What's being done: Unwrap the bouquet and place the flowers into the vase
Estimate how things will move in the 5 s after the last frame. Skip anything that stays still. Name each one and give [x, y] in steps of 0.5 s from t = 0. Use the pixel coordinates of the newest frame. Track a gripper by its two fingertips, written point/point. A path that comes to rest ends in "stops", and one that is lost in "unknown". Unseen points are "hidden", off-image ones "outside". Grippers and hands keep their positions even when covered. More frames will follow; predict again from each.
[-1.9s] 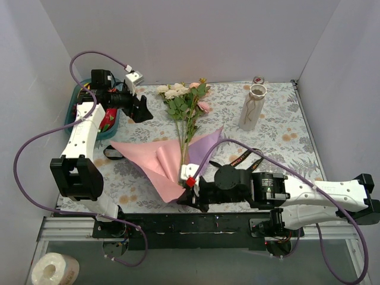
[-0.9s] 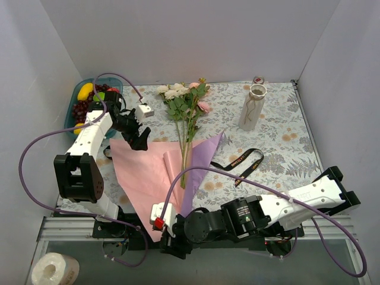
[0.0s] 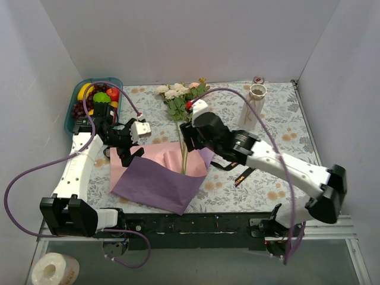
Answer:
pink and purple wrapping paper: [159, 175] [163, 175] [168, 175] [170, 176] [158, 181] [149, 184] [149, 185] [150, 187] [150, 188] [153, 187] [160, 188]
robot's left gripper: [137, 143]/[142, 163] [141, 150]/[143, 171] [139, 154]/[141, 174] [138, 156]/[141, 176] [138, 158]/[141, 177] [141, 158]/[145, 174] [145, 158]/[147, 175] [160, 153]/[162, 170] [165, 150]/[167, 166] stops
robot's right gripper: [184, 140]/[198, 132] [185, 164]/[199, 155] [193, 201]/[206, 190] [198, 207]/[198, 207] [163, 214]/[163, 214] [165, 215]/[175, 201] [184, 148]/[200, 139] [175, 155]/[189, 143] [165, 176]/[176, 166] [177, 174]/[177, 174] [216, 205]/[218, 204]

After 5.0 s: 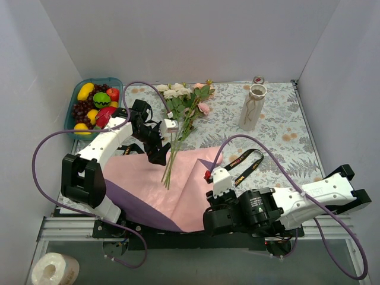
pink and purple wrapping paper: [160, 188] [172, 201] [177, 207] stops
robot's left gripper: [162, 149]/[166, 165] [161, 150]/[165, 166] [151, 138]/[161, 154] [134, 132]/[149, 141] [131, 132]/[147, 141] [132, 135]/[147, 145] [131, 135]/[147, 146] [131, 135]/[146, 146] [131, 137]/[146, 148] [131, 139]/[145, 150] [131, 142]/[145, 154]
robot's right gripper: [214, 208]/[220, 205] [202, 216]/[220, 197] [184, 140]/[203, 133] [169, 133]/[178, 130] [171, 131]/[180, 130] [173, 131]/[183, 131] [175, 127]/[184, 127] [175, 127]/[184, 127] [177, 126]/[185, 127] [180, 128]/[184, 129] [182, 129]/[182, 129]

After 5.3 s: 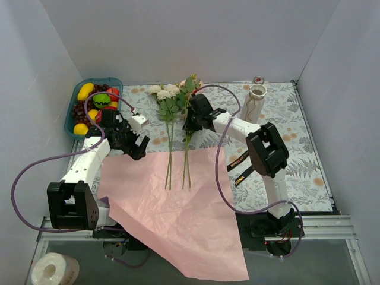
peach rose stem: [189, 116] [204, 55] [254, 18] [286, 19] [282, 29] [281, 50] [275, 65] [269, 72] stops
robot's left gripper: [131, 143]/[145, 155] [131, 141]/[146, 152] [132, 135]/[147, 146] [133, 136]/[148, 146] [134, 136]/[148, 146] [136, 135]/[150, 145] [136, 135]/[150, 144] [135, 134]/[150, 144] [135, 134]/[150, 143] [134, 132]/[149, 141] [130, 131]/[146, 140]
robot's right gripper: [185, 128]/[185, 128] [186, 83]/[186, 83] [264, 19]/[264, 19] [283, 25]/[283, 25] [276, 41]/[276, 41] [259, 66]/[272, 67] [254, 68]/[278, 68] [244, 86]/[266, 84] [247, 87]/[270, 86] [193, 147]/[212, 143] [176, 137]/[189, 135]

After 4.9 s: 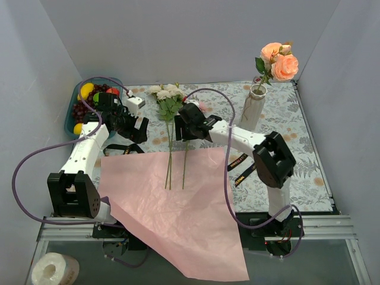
pink rose stem: [190, 133] [190, 133] [190, 133] [191, 131] [212, 112] [322, 56] [326, 46] [327, 43] [324, 45] [317, 42] [307, 39]
robot's left gripper: [131, 130]/[147, 139] [128, 133]/[144, 144] [127, 134]/[143, 146] [127, 136]/[143, 148] [127, 137]/[142, 149] [126, 135]/[142, 147] [127, 132]/[143, 143] [127, 131]/[143, 142] [127, 130]/[143, 142] [127, 133]/[142, 144] [127, 135]/[143, 146]
robot's right gripper: [178, 137]/[192, 135] [183, 141]/[195, 139] [185, 141]/[196, 139] [190, 137]/[190, 137] [189, 106]/[189, 106] [302, 61]/[302, 61] [311, 51]/[311, 51] [315, 55]/[315, 55] [315, 60]/[315, 60] [300, 55]/[300, 55] [295, 45]/[295, 45]

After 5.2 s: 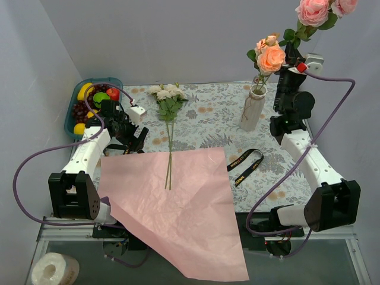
peach rose stem: [263, 71] [256, 70] [249, 69] [244, 69] stops
pink rose stem: [303, 37] [291, 53] [276, 64] [260, 67] [258, 68] stops
cream-white rose stem: [173, 121] [173, 121] [173, 121] [173, 121] [173, 121] [173, 121] [173, 121] [173, 121] [173, 121] [175, 121] [183, 120]
robot's right gripper: [293, 42]/[293, 42] [282, 51]/[283, 51] [262, 58]/[285, 59] [251, 69]/[272, 67] [269, 66]/[292, 66] [217, 118]/[235, 108] [175, 123]/[188, 115] [172, 127]/[185, 122] [171, 130]/[183, 127] [175, 132]/[183, 131] [187, 133]/[187, 133]

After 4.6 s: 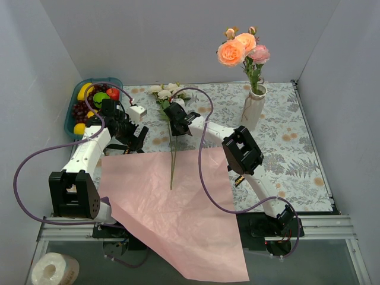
peach rose stem: [243, 68] [243, 68] [245, 69] [256, 78] [248, 72] stops
cream-white rose stem: [176, 121] [185, 120] [181, 89] [197, 38] [284, 33] [291, 34] [289, 35] [280, 35] [276, 41] [272, 46] [266, 50]
robot's left gripper: [127, 136]/[143, 146] [127, 137]/[143, 147] [128, 137]/[144, 147] [129, 134]/[145, 144] [128, 132]/[144, 142] [129, 128]/[145, 138] stops
robot's right gripper: [177, 132]/[182, 131] [190, 133]/[190, 133] [184, 100]/[184, 100] [202, 50]/[203, 50] [287, 41]/[288, 41] [296, 43]/[296, 43] [289, 34]/[289, 34] [280, 34]/[280, 34] [279, 38]/[279, 38] [271, 53]/[271, 53] [261, 64]/[281, 63]

